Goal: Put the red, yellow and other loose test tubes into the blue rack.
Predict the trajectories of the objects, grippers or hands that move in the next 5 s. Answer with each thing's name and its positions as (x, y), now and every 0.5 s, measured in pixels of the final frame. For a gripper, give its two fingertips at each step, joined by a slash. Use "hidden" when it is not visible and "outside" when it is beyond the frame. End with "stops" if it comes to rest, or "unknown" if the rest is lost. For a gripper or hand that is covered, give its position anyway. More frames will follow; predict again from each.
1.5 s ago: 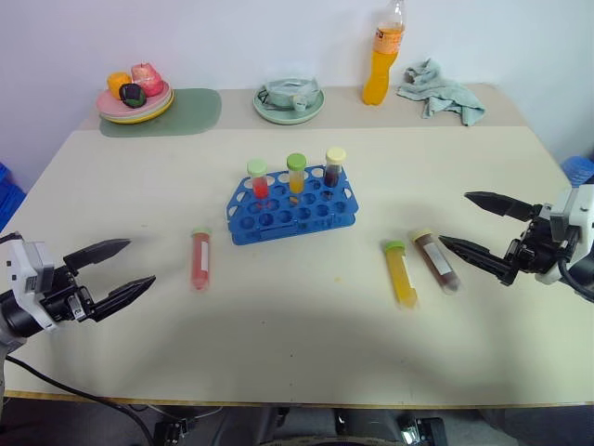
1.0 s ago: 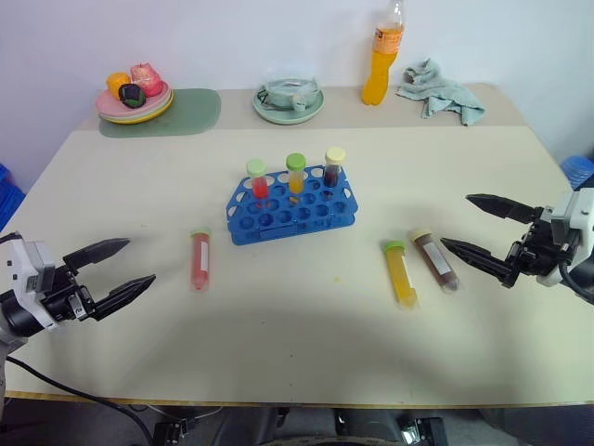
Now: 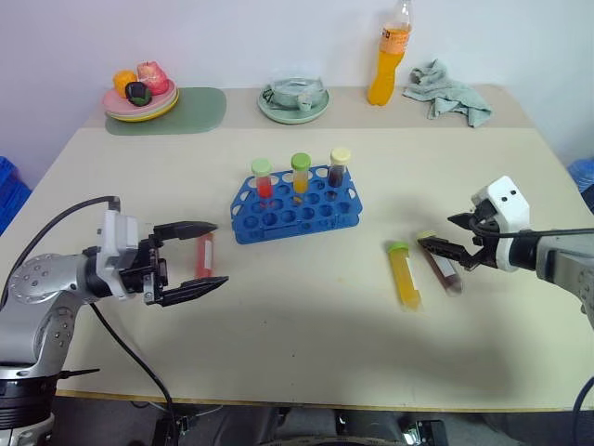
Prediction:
brown test tube with cream cap: (440, 263) (443, 261) (447, 260) (447, 260) (385, 215) (339, 189) (338, 186) stops
yellow test tube with green cap: (404, 276) (404, 276) (404, 276) (404, 276) (401, 276) (391, 276) (376, 276) (361, 276) (352, 276) stops
left gripper: (218, 227)/(229, 278) (224, 234)/(235, 286) (230, 242)/(241, 294) (234, 248)/(245, 300) (222, 221)/(241, 264) (210, 196)/(237, 232) (210, 180)/(241, 215) (210, 163)/(245, 197) (208, 175)/(242, 208) (206, 237)/(228, 274) (194, 255)/(214, 293)
right gripper: (447, 218)/(417, 241) (449, 228)/(423, 246) (450, 237)/(429, 252) (449, 245)/(432, 257) (390, 202)/(371, 213) (346, 175)/(326, 186) (345, 172)/(325, 183) stops

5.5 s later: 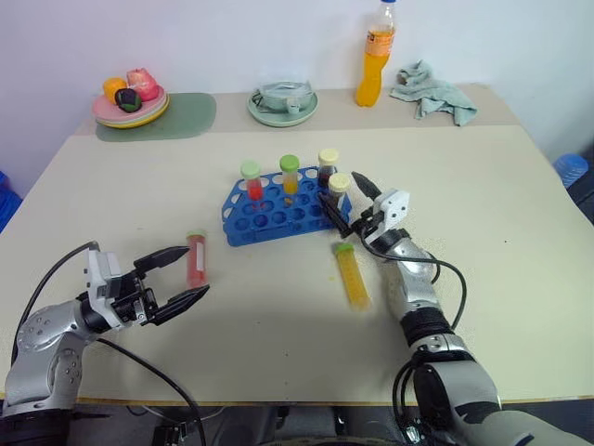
yellow test tube with green cap: (352, 276) (352, 276) (352, 276) (352, 276) (352, 276) (356, 275) (373, 271) (375, 260) (354, 232) (325, 181) (316, 191)
left gripper: (189, 248)/(210, 286) (215, 238)/(229, 279) (248, 238)/(249, 284) (270, 247)/(265, 291) (278, 242)/(274, 287) (273, 240)/(271, 286) (272, 238)/(272, 284) (273, 236)/(274, 281) (267, 228)/(270, 270) (249, 217)/(262, 255) (228, 205)/(249, 239)
right gripper: (352, 172)/(318, 192) (387, 180)/(353, 208) (394, 220)/(366, 243) (382, 238)/(355, 254) (362, 239)/(335, 257) (361, 245)/(339, 266) (366, 249)/(347, 268) (369, 244)/(352, 256) (347, 210)/(331, 227) (333, 156)/(306, 168) (324, 173)/(301, 180)

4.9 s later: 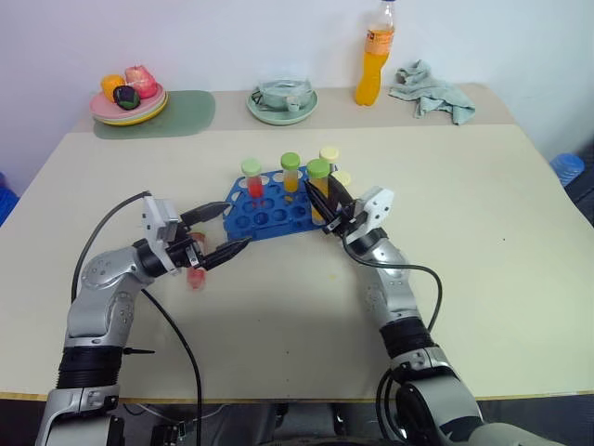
yellow test tube with green cap: (319, 191) (302, 189) (291, 189) (296, 195) (296, 201) (295, 203) (294, 203) (294, 203) (299, 203) stops
left gripper: (230, 203)/(251, 238) (219, 213)/(240, 245) (209, 221)/(232, 253) (208, 223)/(231, 255) (208, 219)/(233, 250) (186, 220)/(218, 244) (139, 243)/(179, 253) (150, 251)/(170, 251) (192, 225)/(211, 234) (192, 229)/(218, 237) (184, 241)/(202, 243)
right gripper: (328, 173)/(304, 180) (309, 172)/(287, 180) (296, 170)/(274, 181) (297, 166)/(270, 187) (305, 151)/(271, 183) (331, 158)/(301, 201) (347, 185)/(332, 238) (338, 191)/(332, 252) (335, 195)/(329, 255) (342, 194)/(333, 255) (344, 191)/(336, 253)

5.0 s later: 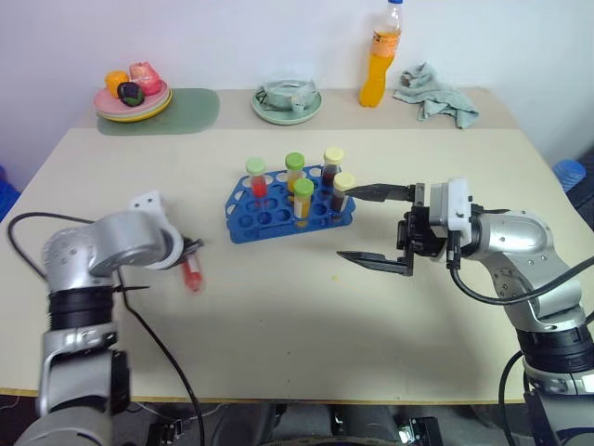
red test tube with pale green cap: (188, 262) (198, 156) (237, 169) (257, 183) (264, 187) (270, 192) (272, 202) (271, 203) (269, 211) stops
left gripper: (184, 241)/(202, 243) (192, 136)/(208, 136) (229, 150)/(250, 156) (249, 167)/(271, 175) (256, 171)/(277, 179) (263, 176)/(283, 184) (266, 189)/(285, 197) (265, 186)/(287, 197) (255, 181)/(286, 207) (220, 204)/(252, 233) (185, 243)/(214, 269)
right gripper: (344, 191)/(336, 253) (340, 186)/(331, 243) (354, 181)/(344, 239) (363, 181)/(351, 239) (364, 182)/(352, 240) (365, 183)/(352, 240) (366, 183)/(353, 241) (367, 185)/(353, 241) (368, 189)/(352, 243) (390, 220)/(371, 264) (444, 252)/(417, 287)

